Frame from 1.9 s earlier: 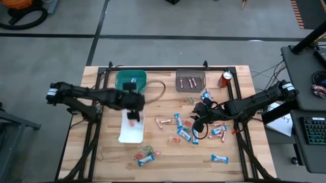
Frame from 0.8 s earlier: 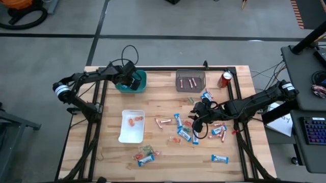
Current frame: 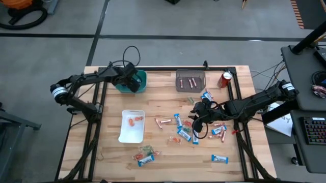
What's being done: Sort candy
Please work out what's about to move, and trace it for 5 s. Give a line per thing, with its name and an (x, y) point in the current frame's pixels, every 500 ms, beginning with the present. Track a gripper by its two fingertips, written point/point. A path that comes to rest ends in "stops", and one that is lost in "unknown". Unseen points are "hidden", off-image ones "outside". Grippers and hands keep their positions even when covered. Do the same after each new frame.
robot's left gripper: (127, 81)/(131, 84) (137, 87)/(140, 91) (144, 100)/(146, 106) (144, 102)/(146, 107) (145, 103)/(147, 108) (145, 103)/(148, 109) (145, 103)/(148, 109) (146, 104)/(148, 109) (146, 106)/(148, 112) stops
robot's right gripper: (189, 116)/(191, 112) (189, 117)/(191, 113) (199, 123)/(201, 120) (213, 124)/(215, 121) (218, 126)/(219, 122) (216, 125)/(217, 122) (215, 124)/(215, 124) (198, 121)/(198, 121) (176, 96)/(176, 96) (189, 71)/(189, 71) (194, 79)/(194, 79)

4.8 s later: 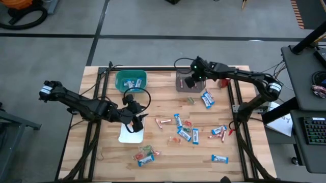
robot's left gripper: (146, 108)/(148, 113) (146, 108)/(148, 113) (146, 108)/(148, 113) (149, 110)/(151, 116) (157, 120)/(158, 126) (152, 138)/(151, 144) (153, 142)/(152, 148) (151, 137)/(151, 143) (150, 132)/(150, 139) (148, 123)/(149, 129) (150, 126)/(150, 133)
robot's right gripper: (193, 77)/(193, 77) (194, 81)/(195, 80) (190, 80)/(193, 78) (187, 90)/(189, 87) (193, 117)/(194, 113) (197, 126)/(198, 121) (191, 131)/(193, 126) (186, 138)/(187, 131) (185, 138)/(187, 132) (185, 138)/(187, 132) (186, 136)/(187, 135)

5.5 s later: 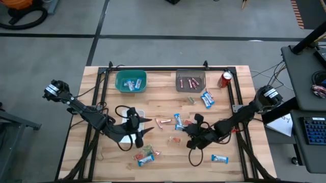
blue candy bar: (182, 128) (176, 125) (171, 122) (171, 121) (161, 111) (150, 101) (144, 95) hidden hidden hidden (133, 89)
robot's left gripper: (152, 120)/(154, 127) (162, 124)/(164, 131) (167, 119)/(169, 125) (168, 121)/(168, 121) (168, 121)/(168, 121) (157, 111)/(157, 111) (131, 84)/(131, 84) (125, 79)/(126, 79) (126, 79)/(129, 81) (137, 85)/(141, 89) (146, 97)/(148, 102)
robot's right gripper: (183, 128)/(183, 128) (175, 124)/(175, 123) (174, 123)/(174, 123) (174, 123)/(174, 122) (174, 123)/(175, 120) (178, 121)/(180, 115) (179, 120)/(181, 115) (179, 119)/(181, 114) (179, 119)/(182, 114) (184, 128)/(186, 123) (214, 137)/(217, 134)

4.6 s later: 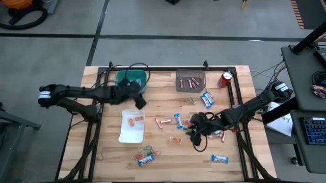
blue candy bar: (219, 130) hidden hidden hidden hidden (214, 126) stops
robot's left gripper: (141, 89)/(144, 93) (146, 97)/(148, 102) (146, 97)/(148, 102) (146, 98)/(148, 102) (146, 98)/(148, 102) (146, 97)/(149, 102) (148, 99)/(150, 104) (150, 99)/(152, 103) stops
robot's right gripper: (187, 134)/(188, 129) (219, 135)/(222, 132) (224, 131)/(228, 129) (224, 132)/(227, 130) (223, 139)/(227, 137) (221, 138)/(223, 137) (224, 137)/(224, 137) (207, 124)/(207, 124) (190, 90)/(191, 90) (190, 77)/(190, 77) (186, 81)/(186, 80)

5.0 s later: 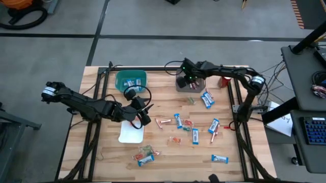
robot's left gripper: (150, 99)/(153, 104) (150, 99)/(153, 104) (150, 99)/(153, 104) (152, 104)/(154, 109) (155, 124)/(155, 129) (155, 140)/(154, 146) (154, 144)/(154, 152) (153, 147)/(153, 154) (153, 150)/(153, 152) (154, 150)/(154, 150) (150, 140)/(150, 140)
robot's right gripper: (186, 81)/(186, 80) (187, 82)/(187, 82) (188, 83)/(189, 82) (187, 82)/(191, 80) (186, 89)/(189, 85) (189, 109)/(191, 104) (188, 114)/(190, 110) stops

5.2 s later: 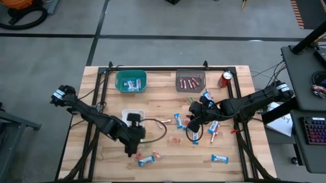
robot's left gripper: (142, 133)/(142, 133) (135, 126)/(135, 126) (135, 124)/(135, 126) (138, 121)/(139, 124) (145, 122)/(145, 125) (151, 130)/(150, 133) (151, 124)/(151, 126) (149, 117)/(149, 120) (149, 117)/(149, 120) (149, 117)/(149, 120) (152, 121)/(152, 124)
robot's right gripper: (187, 115)/(189, 111) (186, 116)/(188, 111) (186, 116)/(188, 111) (186, 118)/(188, 114) (187, 129)/(190, 126) (196, 135)/(200, 132) (196, 136)/(202, 133) (195, 138)/(201, 135) (195, 136)/(201, 133) stops

